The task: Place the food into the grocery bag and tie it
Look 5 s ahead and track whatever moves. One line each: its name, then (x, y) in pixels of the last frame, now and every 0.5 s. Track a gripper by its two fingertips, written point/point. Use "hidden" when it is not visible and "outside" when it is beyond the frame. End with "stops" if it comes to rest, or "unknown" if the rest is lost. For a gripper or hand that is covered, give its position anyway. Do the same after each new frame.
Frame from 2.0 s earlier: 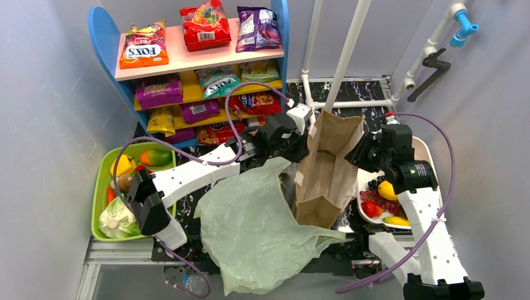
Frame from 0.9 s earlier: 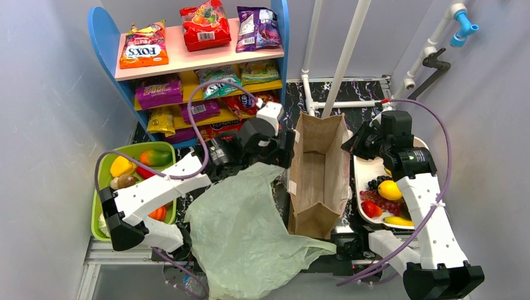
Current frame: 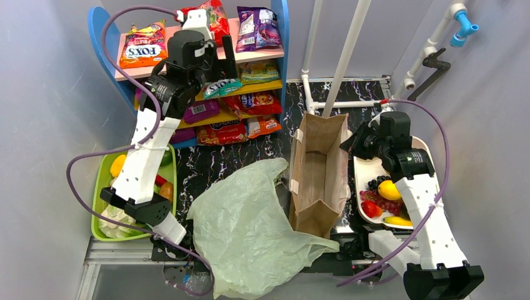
small red snack bag: (205, 27) (205, 27) (206, 25) (207, 22) (208, 24) (213, 34) (223, 53) (259, 86) (296, 120) (320, 139) (311, 136)
robot's left gripper: (202, 64)/(234, 61) (173, 48)/(205, 42) (179, 40)/(205, 34) (192, 38)/(204, 34) (204, 36)/(206, 36) (206, 41)/(207, 40) (225, 40)/(226, 39) (290, 76)/(291, 76) (317, 125)/(317, 125) (320, 129)/(320, 128) (312, 126)/(312, 126)

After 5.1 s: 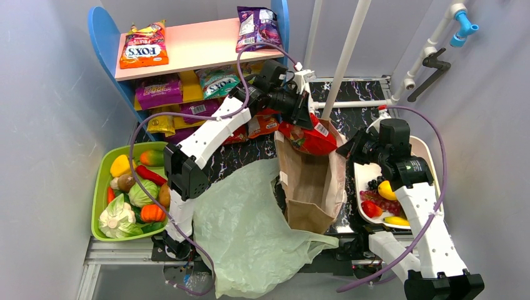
small red snack bag: (309, 135) (309, 144) (314, 174) stops
robot's left gripper: (312, 127)/(313, 128) (311, 130)/(313, 131) (286, 116)/(308, 130) (271, 130)/(292, 138) (286, 142)/(294, 143) (288, 145)/(290, 145) (272, 142)/(292, 147) (245, 124)/(272, 128) (227, 113)/(250, 115) (227, 111)/(245, 113) (229, 111)/(241, 111)
robot's right gripper: (338, 149)/(338, 149) (339, 150)/(339, 150) (340, 149)/(340, 149) (340, 149)/(340, 149) (339, 149)/(339, 149) (349, 147)/(349, 147) (347, 146)/(347, 146) (340, 147)/(351, 152) (340, 150)/(350, 155) stops

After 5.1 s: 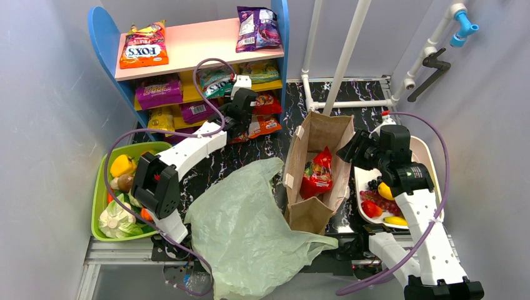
large red candy bag: (253, 103) (256, 105) (261, 110) (262, 124) (260, 136) (275, 137) (303, 135) (328, 133) (335, 141) (331, 159) (323, 157)
robot's left gripper: (230, 111)/(240, 111) (235, 114)/(237, 114) (240, 121)/(243, 122) (249, 129)/(251, 129) (250, 130)/(251, 131) (264, 113)/(265, 114) (306, 117)/(307, 118) (342, 107)/(343, 108) (351, 117)/(351, 118) (334, 131)/(334, 131) (325, 136)/(326, 136)

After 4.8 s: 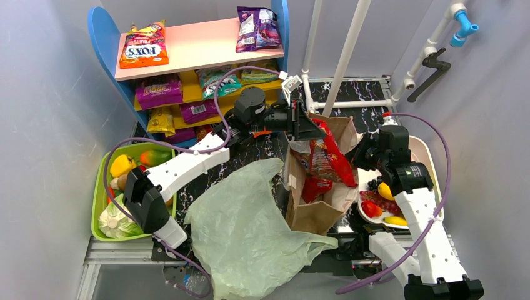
large red candy bag: (324, 156) (322, 159) (327, 159) (329, 158) (330, 157) (334, 157) (333, 157) (334, 158) (334, 159) (334, 163) (335, 164)
robot's left gripper: (326, 133)/(326, 133) (328, 142)/(328, 142) (325, 139)/(331, 148) (285, 131)/(308, 140) (297, 140)/(298, 141) (287, 141)/(288, 141) (297, 143)/(298, 143) (298, 143)/(299, 143) (299, 143)/(300, 143) (299, 143)/(300, 143) (280, 140)/(305, 147)
robot's right gripper: (347, 155)/(347, 155) (347, 155)/(347, 155) (346, 155)/(346, 155) (345, 154)/(345, 154) (347, 154)/(347, 154) (357, 153)/(357, 153) (361, 150)/(361, 150) (362, 132)/(373, 136) (331, 138)/(336, 139) (330, 147)/(334, 148) (321, 140)/(333, 141)

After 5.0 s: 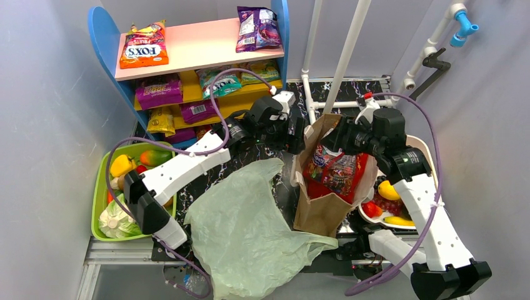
pale green plastic bag: (248, 231) (248, 231) (248, 231) (248, 231) (248, 231) (248, 231) (245, 224) (246, 198) (228, 187) (220, 185) (218, 186)
robot's left gripper: (280, 140)/(304, 146) (252, 152)/(278, 159) (259, 180)/(278, 187) (264, 189)/(278, 195) (268, 195)/(273, 197) (268, 196)/(269, 197) (254, 176)/(255, 176) (231, 157)/(233, 158) (195, 156)/(196, 157) (180, 161)/(181, 161) (176, 163)/(176, 163)
robot's right gripper: (321, 140)/(333, 141) (324, 139)/(338, 140) (326, 141)/(340, 143) (327, 144)/(341, 146) (328, 145)/(342, 147) (328, 146)/(342, 148) (323, 137)/(335, 137) (308, 129)/(317, 129) (272, 149)/(284, 148) (256, 157)/(270, 156) (244, 162)/(258, 163)

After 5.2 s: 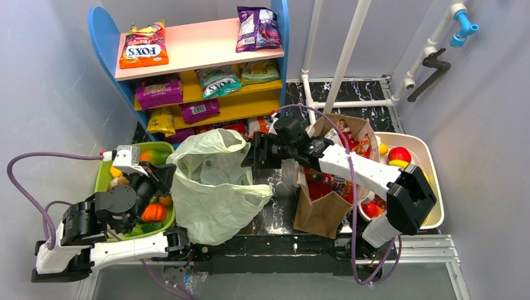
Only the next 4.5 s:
pale green plastic bag: (217, 186) (217, 186) (215, 185) (233, 157) (252, 151) (255, 150) (259, 151) stops
robot's left gripper: (174, 163)/(176, 163) (174, 164)/(175, 164) (169, 166)/(170, 166) (185, 165)/(194, 165) (173, 164)/(204, 162) (137, 185)/(163, 170) (138, 184)/(156, 163) (147, 180)/(157, 156) (154, 172)/(155, 148) (157, 170)/(157, 148)
robot's right gripper: (242, 164)/(256, 166) (236, 169)/(246, 172) (241, 174)/(241, 174) (258, 143)/(258, 143) (268, 147)/(268, 147) (269, 149)/(269, 149) (269, 156)/(269, 156) (269, 158)/(269, 158) (270, 160)/(270, 160) (271, 164)/(271, 164)

